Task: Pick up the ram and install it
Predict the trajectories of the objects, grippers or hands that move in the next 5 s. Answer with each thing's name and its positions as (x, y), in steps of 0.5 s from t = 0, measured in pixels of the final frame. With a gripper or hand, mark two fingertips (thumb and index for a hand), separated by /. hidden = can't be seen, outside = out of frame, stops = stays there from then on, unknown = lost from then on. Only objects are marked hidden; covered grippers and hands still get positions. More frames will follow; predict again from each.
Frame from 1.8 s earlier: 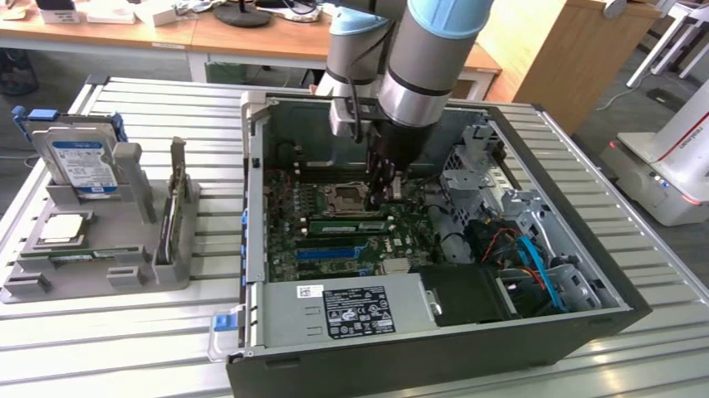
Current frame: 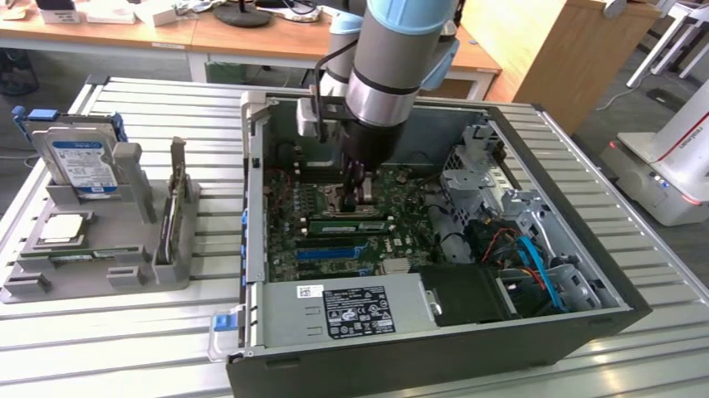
black robot gripper: (348, 211)/(350, 199) (346, 212)/(348, 200) (344, 213)/(346, 201) (342, 214)/(345, 201) (340, 214)/(343, 202) (340, 215)/(342, 203) (340, 216)/(342, 204) (339, 217)/(342, 205) (339, 218)/(341, 205) (339, 221)/(340, 208) (338, 224)/(339, 212)

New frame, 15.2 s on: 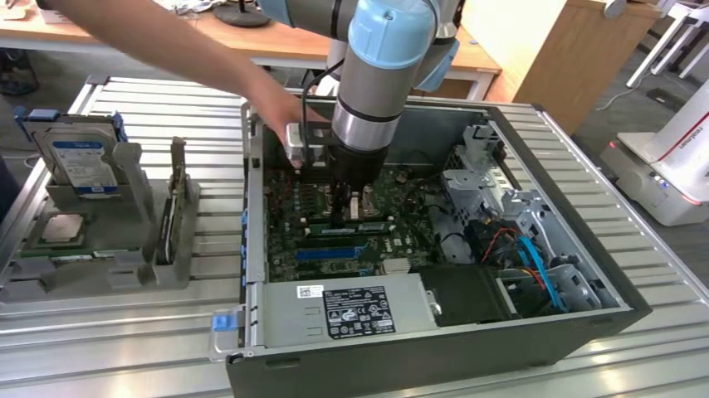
black robot gripper: (338, 229)/(338, 216) (338, 229)/(338, 216) (337, 225)/(337, 213) (336, 219)/(336, 208) (338, 200)/(336, 189) (336, 186)/(336, 175) (335, 178)/(337, 167) (336, 178)/(338, 167) (343, 174)/(346, 163) (348, 171)/(350, 160) (349, 171)/(351, 160)
human hand: (297, 165)/(331, 125) (317, 171)/(377, 170) (322, 164)/(383, 171) (322, 149)/(383, 164) (331, 106)/(393, 130) (340, 82)/(398, 112) (349, 75)/(402, 102) (356, 84)/(405, 98) (359, 98)/(405, 103) (360, 103)/(405, 104) (361, 104)/(406, 104)

